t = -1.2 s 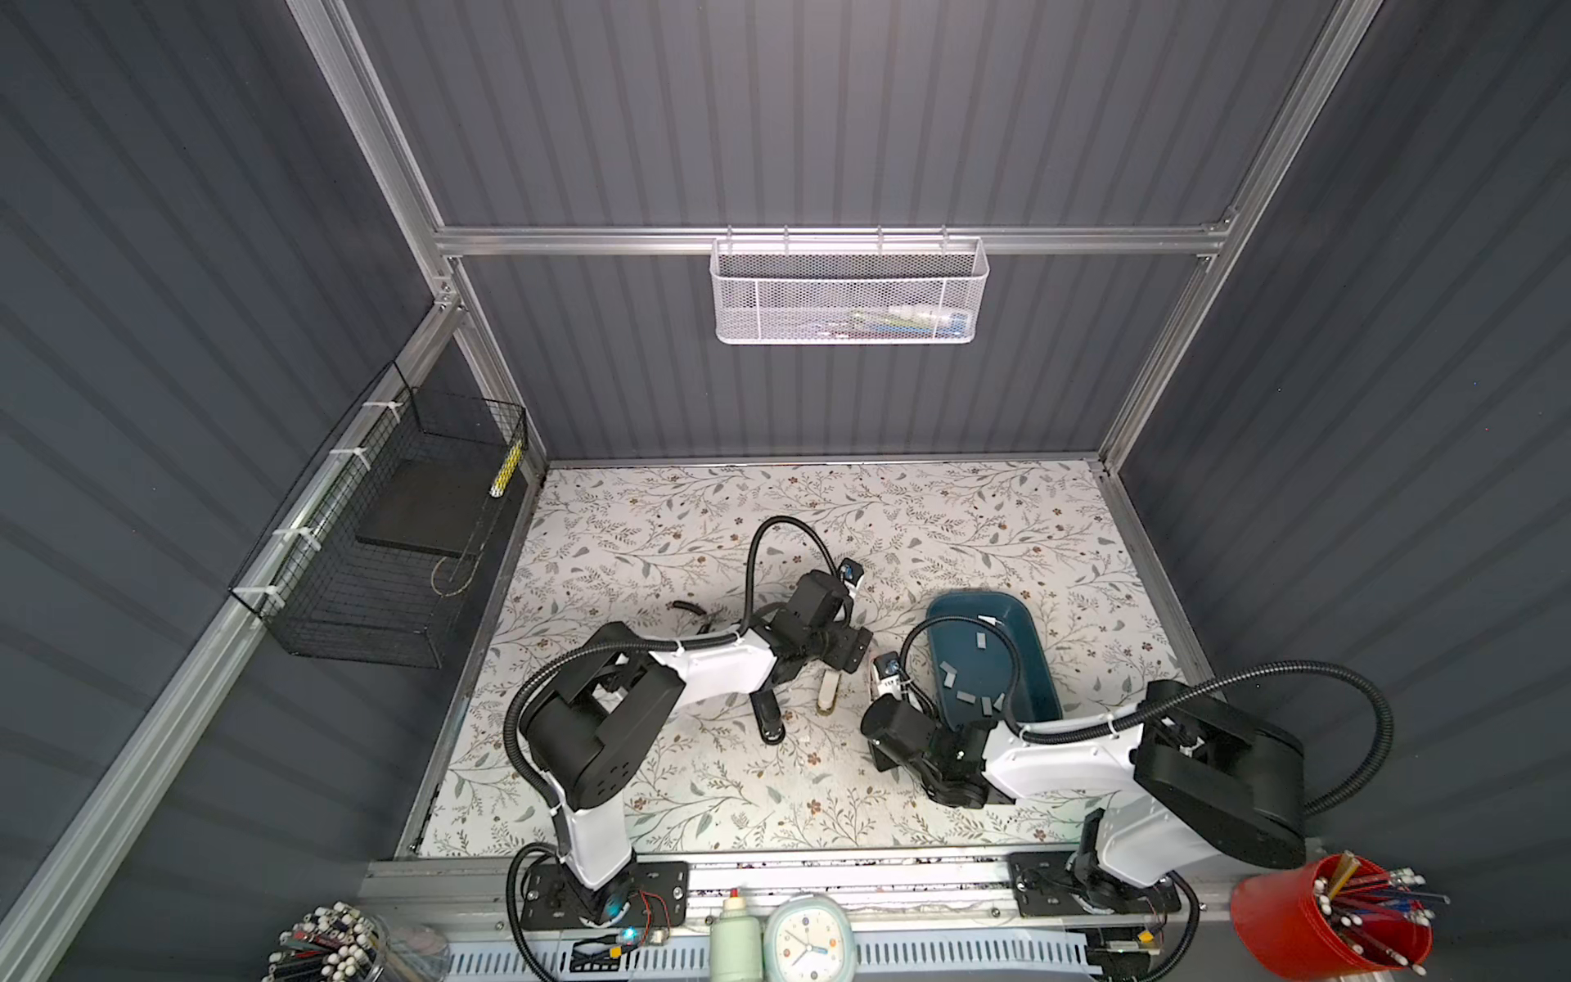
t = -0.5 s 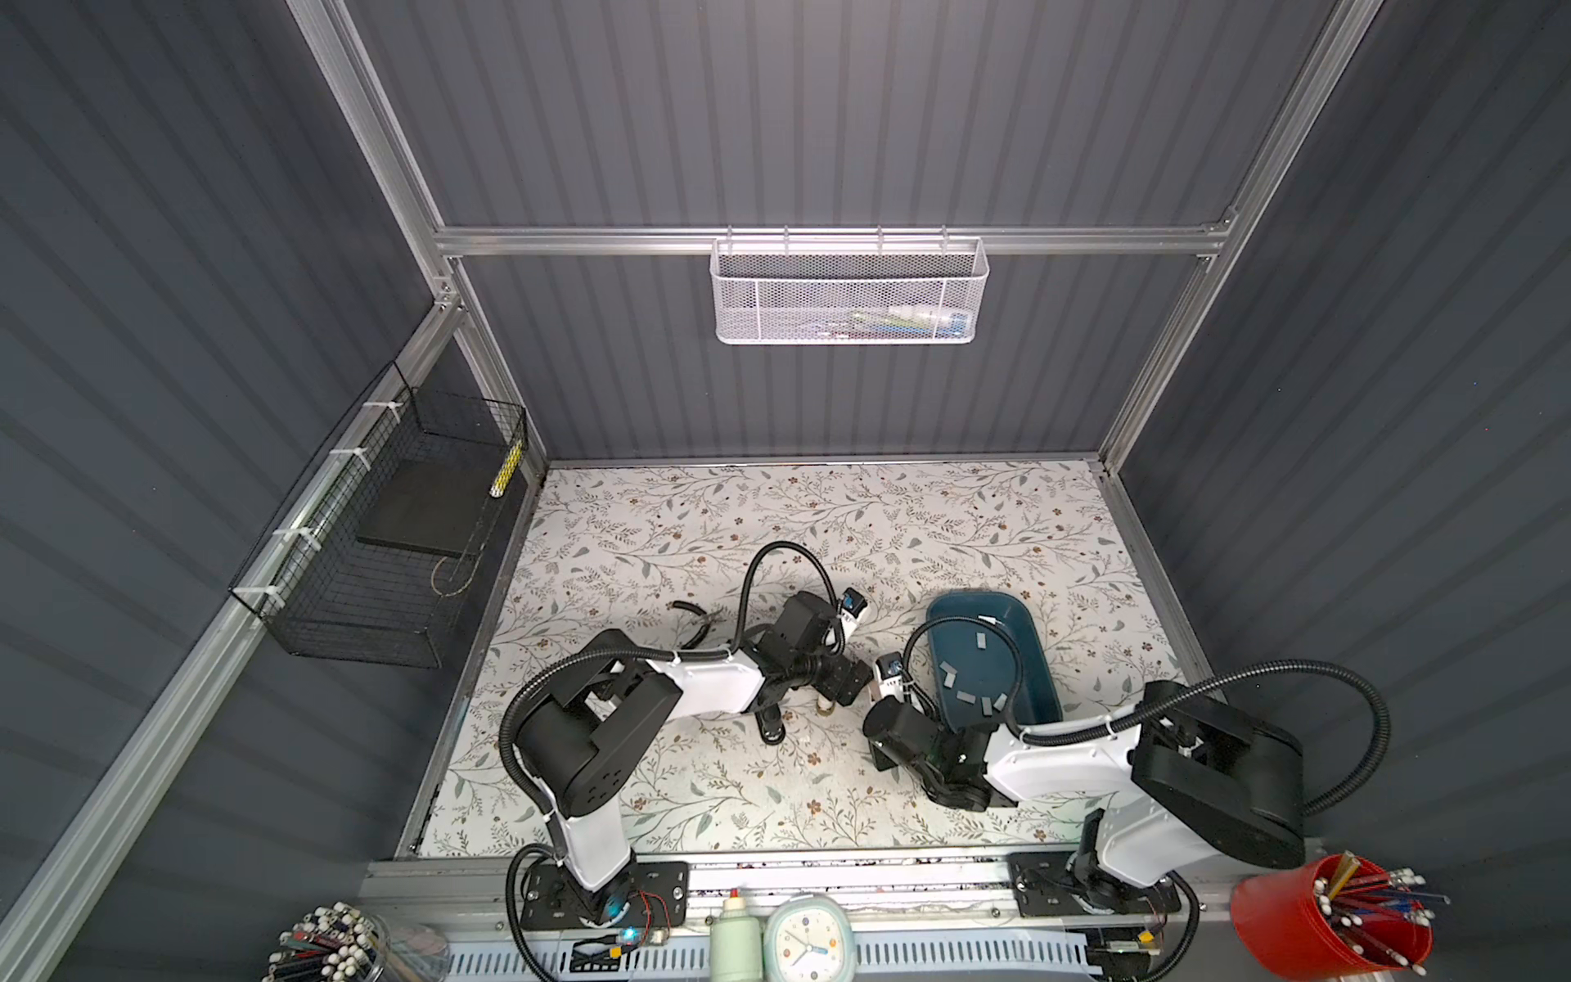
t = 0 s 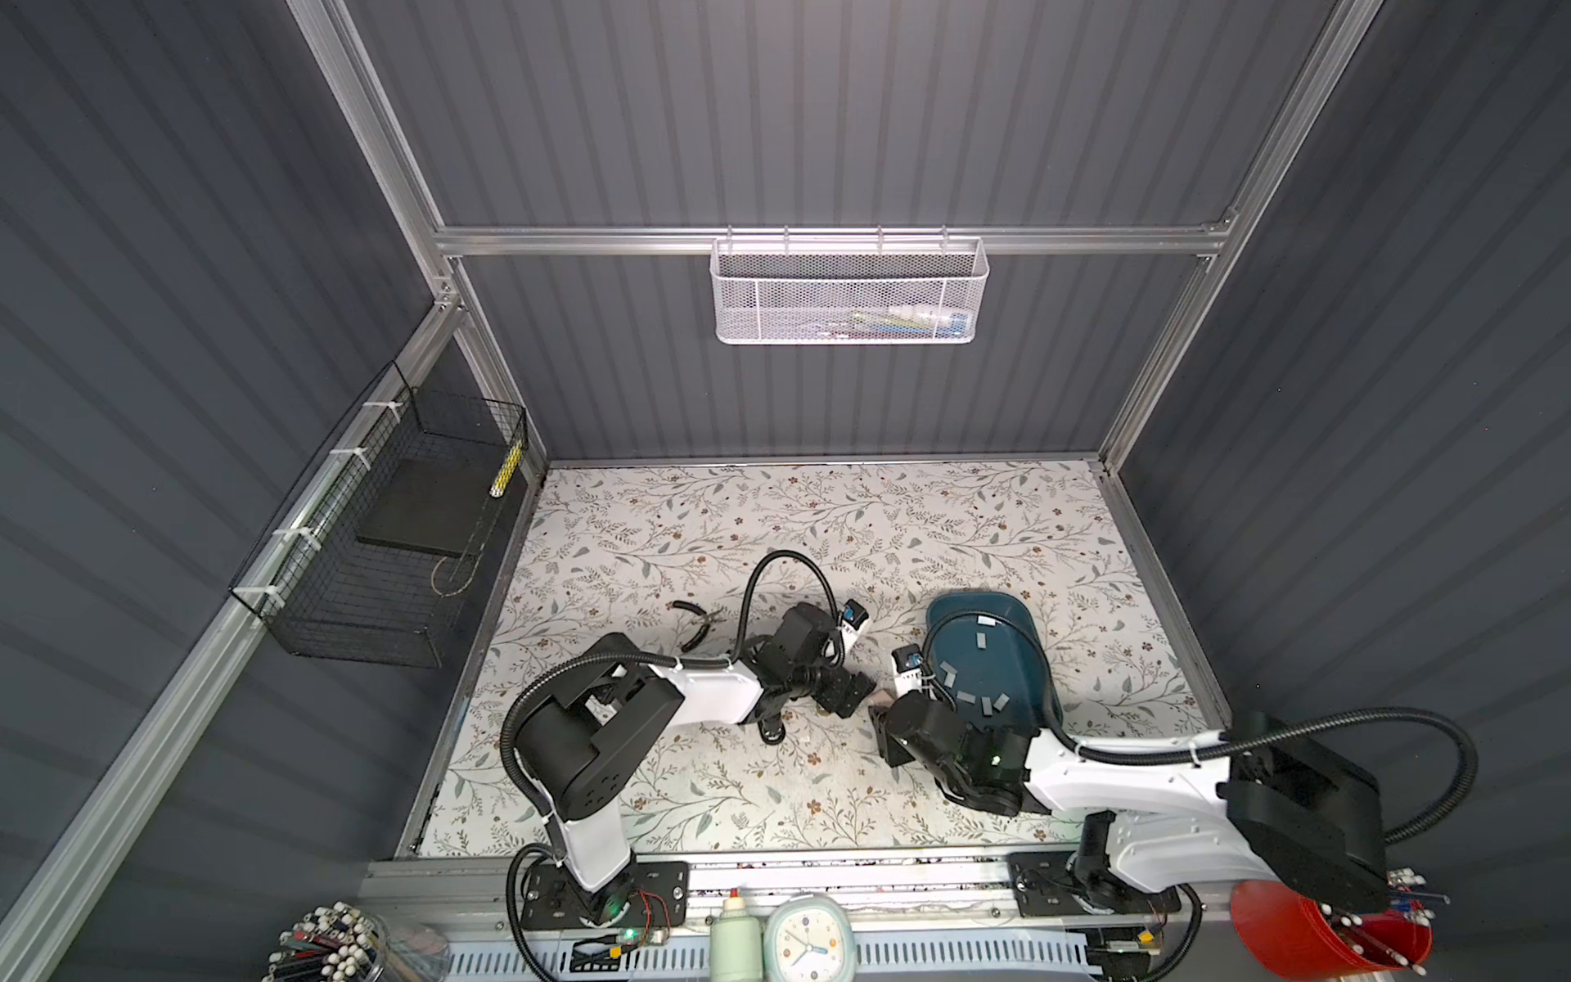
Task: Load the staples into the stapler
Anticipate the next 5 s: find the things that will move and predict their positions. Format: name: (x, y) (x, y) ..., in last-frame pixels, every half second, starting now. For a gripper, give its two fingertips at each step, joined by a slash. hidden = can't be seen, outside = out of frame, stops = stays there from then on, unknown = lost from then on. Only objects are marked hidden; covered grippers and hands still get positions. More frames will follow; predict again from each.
teal plastic tray: (992, 663) (992, 663) (992, 663) (983, 660) (957, 651) stops
robot's left gripper: (838, 655)/(874, 687) (839, 654)/(875, 687) (845, 668)/(881, 707) (850, 675)/(884, 716) (851, 676)/(885, 716) (852, 677)/(886, 717) (847, 679)/(881, 719) (845, 675)/(879, 715) (799, 618)/(854, 655) (629, 570)/(701, 563) (588, 624)/(648, 615)
robot's right gripper: (871, 709)/(903, 700) (886, 696)/(901, 692) (888, 706)/(902, 703) (887, 703)/(899, 702) (888, 699)/(896, 699) (889, 703)/(899, 702) (888, 705)/(895, 705) (886, 699)/(893, 699) (872, 645)/(908, 644) (1052, 548)/(1121, 575) (1058, 591)/(1118, 616)

